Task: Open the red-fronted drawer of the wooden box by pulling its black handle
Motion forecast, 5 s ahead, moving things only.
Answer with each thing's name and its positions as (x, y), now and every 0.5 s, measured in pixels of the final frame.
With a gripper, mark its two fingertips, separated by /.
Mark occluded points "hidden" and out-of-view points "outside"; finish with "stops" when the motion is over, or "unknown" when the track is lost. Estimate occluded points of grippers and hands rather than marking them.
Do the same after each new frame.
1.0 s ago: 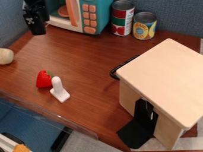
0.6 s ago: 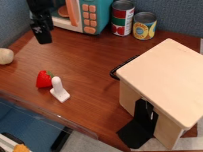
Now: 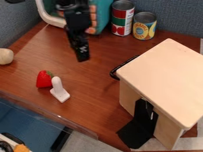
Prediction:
red-fronted wooden drawer with black handle: (158, 88) (158, 88) (158, 88) (158, 88) (158, 88) (156, 87) (150, 82) (143, 77) (139, 74) (136, 72) (132, 69)
pink and purple toy cupcake: hidden hidden hidden hidden hidden hidden hidden (145, 59) (142, 57) (138, 55) (135, 53)
blue cloth: hidden hidden hidden hidden hidden hidden hidden (131, 69) (128, 67) (125, 65) (121, 62)
black robot gripper: (84, 61)/(74, 48) (108, 64)/(94, 52) (115, 67)/(101, 57) (121, 69)/(107, 63) (123, 72)/(115, 75) (120, 70)/(115, 72) (115, 64)/(110, 66) (110, 58)/(105, 59) (106, 55)/(102, 55) (102, 53)/(98, 53) (99, 50)/(95, 50)

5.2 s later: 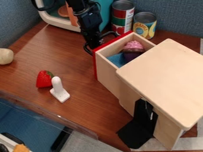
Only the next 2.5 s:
red-fronted wooden drawer with black handle: (131, 68) (129, 67) (126, 66) stops
pink and purple toy cupcake: (133, 52) (131, 51) (129, 50) stops
blue cloth: (120, 62) (118, 61) (117, 60) stops
black robot gripper: (98, 49)/(94, 49) (96, 48)/(92, 48) (94, 49)/(87, 51) (94, 45)/(84, 45) (95, 36)/(86, 29) (118, 55)/(101, 43)

